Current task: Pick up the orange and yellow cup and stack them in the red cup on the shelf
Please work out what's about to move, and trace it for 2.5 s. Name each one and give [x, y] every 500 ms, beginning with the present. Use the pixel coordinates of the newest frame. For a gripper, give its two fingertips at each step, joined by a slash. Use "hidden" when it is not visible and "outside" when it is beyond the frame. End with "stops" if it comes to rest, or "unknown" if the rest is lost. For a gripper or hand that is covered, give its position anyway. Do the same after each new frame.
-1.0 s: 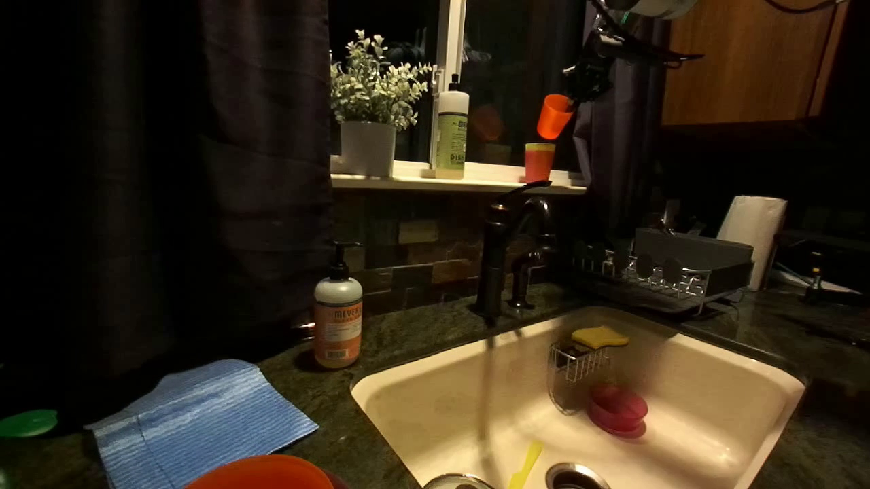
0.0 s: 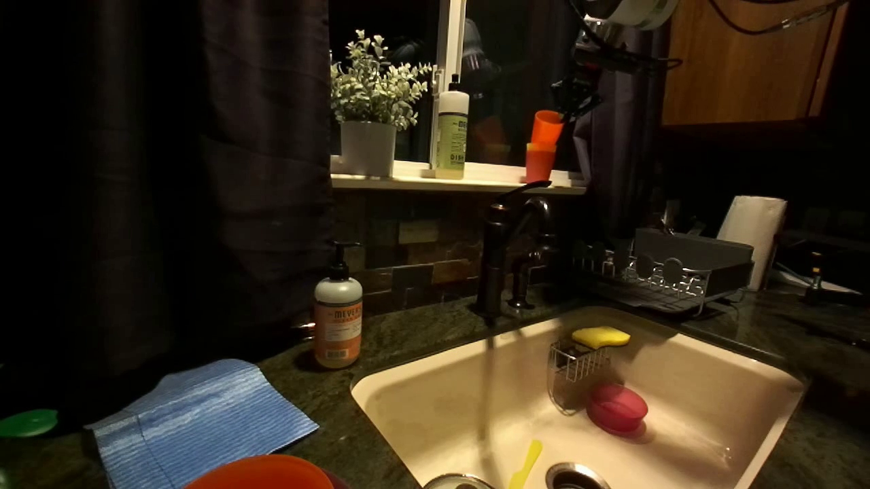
orange plastic cup: [546, 130] [540, 155] stops
black robot gripper: [557, 121]/[564, 122] [550, 111]/[583, 120] [541, 105]/[579, 115] [565, 80]/[602, 95] [591, 80]/[627, 92] [602, 80]/[639, 92]

